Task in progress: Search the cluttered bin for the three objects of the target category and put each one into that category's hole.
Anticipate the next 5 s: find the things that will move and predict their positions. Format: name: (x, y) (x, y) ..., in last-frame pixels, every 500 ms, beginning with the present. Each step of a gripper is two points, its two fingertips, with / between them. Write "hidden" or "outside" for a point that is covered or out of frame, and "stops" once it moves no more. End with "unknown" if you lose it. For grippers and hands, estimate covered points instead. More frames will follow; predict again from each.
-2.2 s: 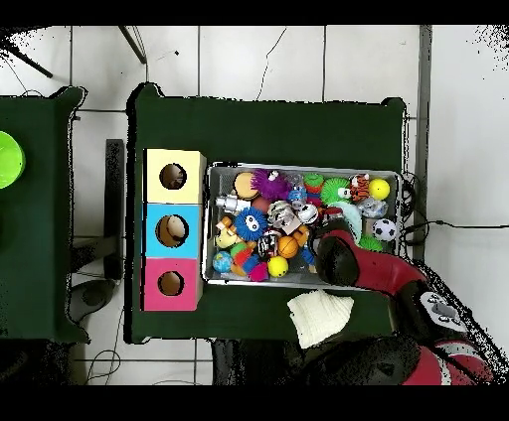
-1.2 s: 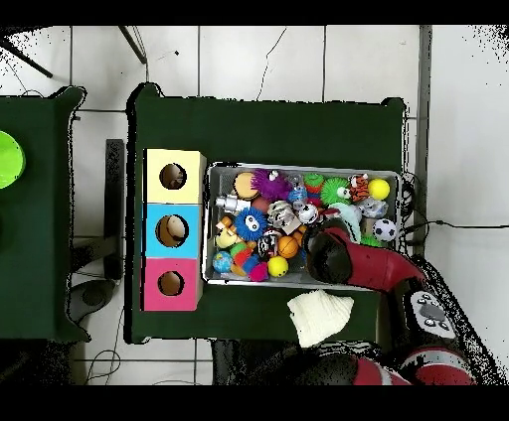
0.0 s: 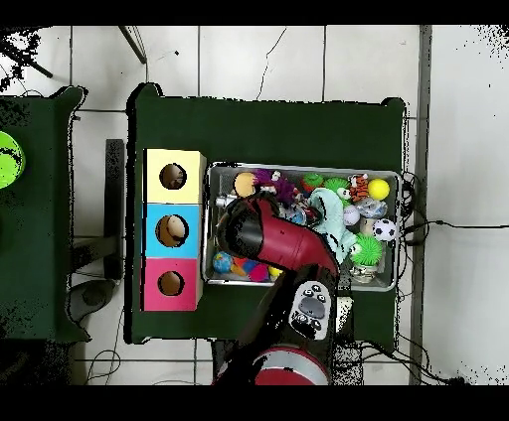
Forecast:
blue toy in clear wrap: (296, 211) (293, 214) (289, 217) (286, 218) (286, 218) hidden hidden hidden hidden (292, 219) (292, 219)
gripper: (279, 193)/(279, 193) (328, 207)/(328, 207) (341, 216)/(341, 216) (329, 212)/(329, 212) (328, 212)/(328, 212) (296, 205)/(296, 205) (281, 200)/(281, 200) (284, 199)/(284, 199) (323, 207)/(323, 207) (345, 226)/(345, 226) (336, 228)/(336, 228)

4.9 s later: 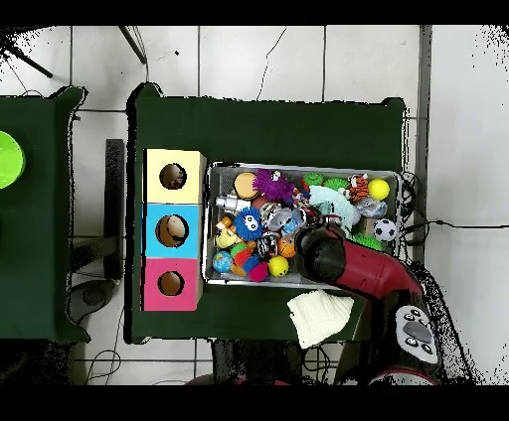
blue toy in clear wrap: (292, 219) (292, 219) (292, 219) (292, 219) (290, 220) (289, 221) (287, 221) (283, 222) (279, 224) (277, 227) (277, 230)
gripper: (336, 228)/(336, 228) (337, 230)/(337, 230) (334, 222)/(334, 222) (329, 216)/(329, 216) (318, 217)/(318, 217) (306, 218)/(306, 218) (303, 218)/(303, 218) (293, 224)/(293, 224) (292, 231)/(292, 231) (304, 232)/(304, 232) (321, 227)/(321, 227)

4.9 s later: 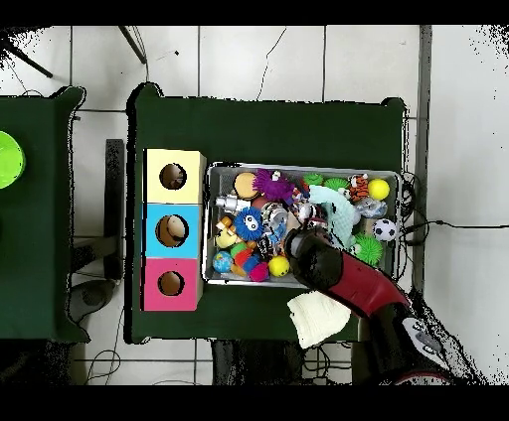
gripper: (314, 230)/(314, 230) (325, 224)/(325, 224) (327, 223)/(327, 223) (342, 220)/(342, 220) (334, 232)/(334, 232) (338, 225)/(338, 225) (352, 215)/(352, 215) (350, 206)/(350, 206) (338, 205)/(338, 205) (338, 193)/(336, 209) (338, 187)/(335, 203)

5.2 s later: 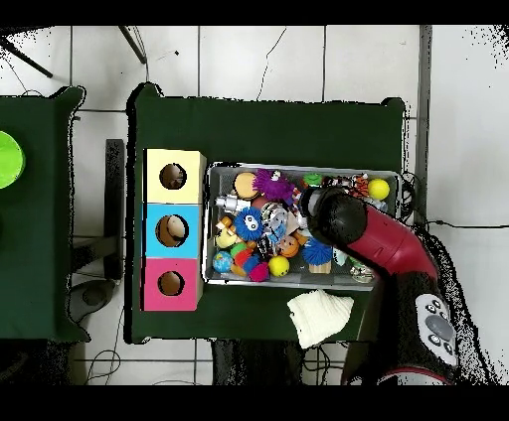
red bowl: hidden hidden (49, 86) (88, 80) stops
blue bowl: hidden hidden (4, 94) (2, 62) hidden hidden hidden hidden hidden hidden hidden
gripper: (337, 185)/(334, 201) (351, 184)/(348, 200) (373, 200)/(375, 216) (357, 193)/(364, 206) (343, 183)/(352, 195) (343, 178)/(355, 188) (345, 176)/(359, 183) (340, 188)/(355, 194) (318, 196)/(333, 201) (293, 195)/(307, 199) (292, 195)/(306, 199)

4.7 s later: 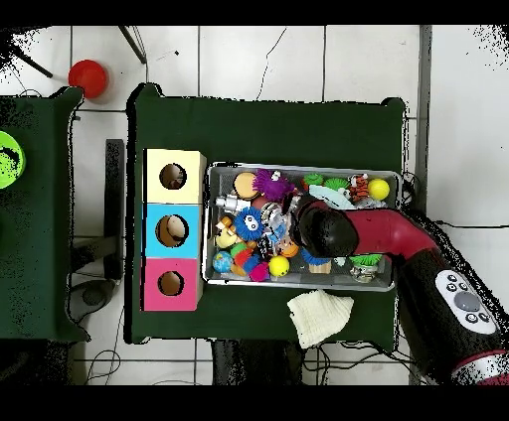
gripper: (291, 195)/(305, 199) (296, 197)/(309, 202) (296, 196)/(309, 200) (291, 191)/(305, 195) (290, 187)/(304, 191) (306, 190)/(320, 195) (322, 201)/(336, 207) (314, 196)/(328, 201) (300, 191)/(314, 195) (304, 189)/(318, 194) (315, 190)/(328, 196)

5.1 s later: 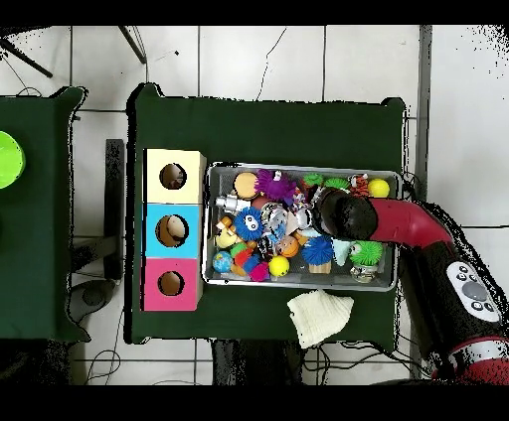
gripper: (316, 192)/(329, 198) (320, 195)/(333, 202) (316, 195)/(329, 201) (312, 195)/(325, 201) (304, 193)/(317, 199) (298, 192)/(311, 198) (298, 194)/(311, 200) (309, 196)/(322, 202) (320, 198)/(332, 205) (315, 198)/(326, 205) (301, 195)/(314, 202)

